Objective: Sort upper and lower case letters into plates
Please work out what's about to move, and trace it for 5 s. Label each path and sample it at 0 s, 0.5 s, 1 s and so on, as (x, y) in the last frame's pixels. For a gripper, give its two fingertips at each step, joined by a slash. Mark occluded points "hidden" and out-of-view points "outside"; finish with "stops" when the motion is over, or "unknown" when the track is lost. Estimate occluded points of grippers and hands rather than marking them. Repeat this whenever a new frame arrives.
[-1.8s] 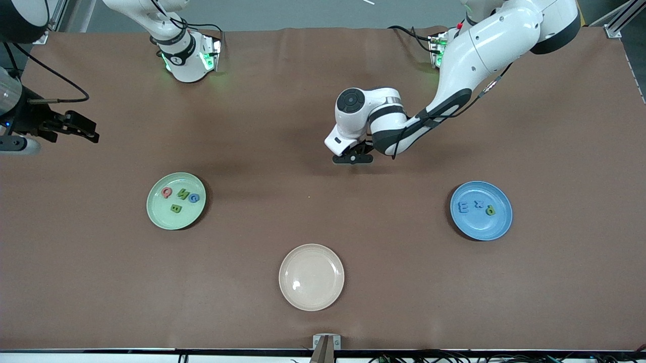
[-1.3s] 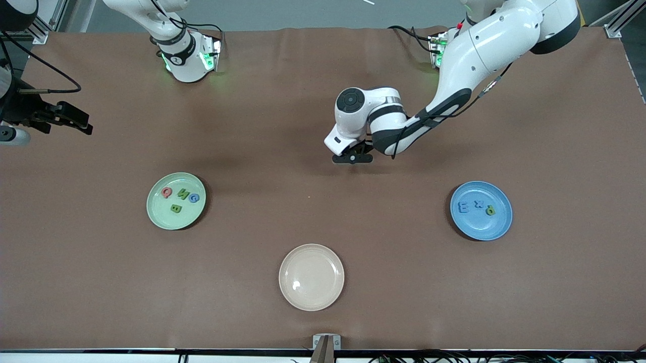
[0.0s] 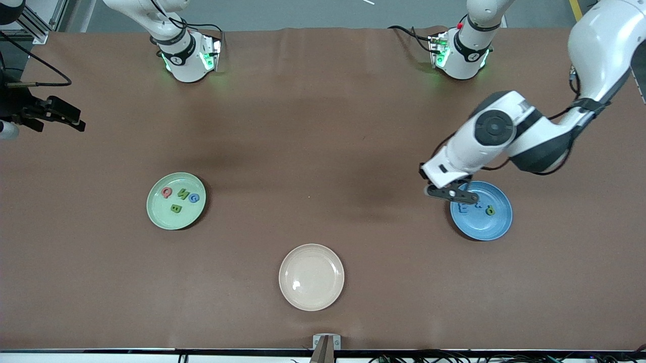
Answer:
robot's left gripper: (432, 182)/(440, 184) (477, 207)/(485, 210) (483, 225)/(491, 228) (481, 226)/(489, 229) (473, 225)/(480, 228) (471, 223)/(489, 230) (496, 192)/(531, 202) (511, 173)/(548, 183) (532, 167)/(572, 179) (534, 153)/(577, 164) (534, 152)/(578, 163)

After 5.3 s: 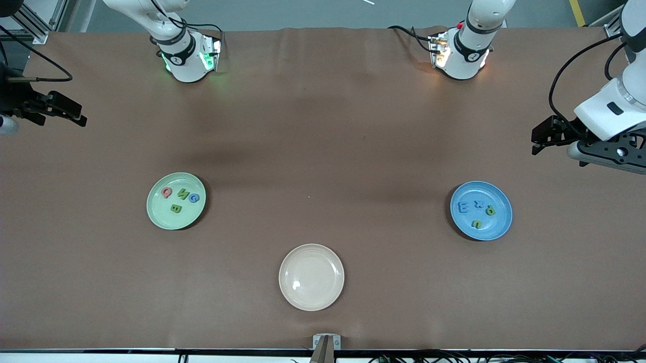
robot's left gripper: (534, 153)/(578, 163) (535, 153)/(578, 163) (535, 153)/(578, 164) (530, 161)/(573, 171) (523, 161)/(567, 171) (526, 161)/(569, 171) (545, 163)/(589, 171) (547, 166)/(591, 168) (557, 151)/(603, 153) (559, 145)/(605, 147) (562, 145)/(609, 147)

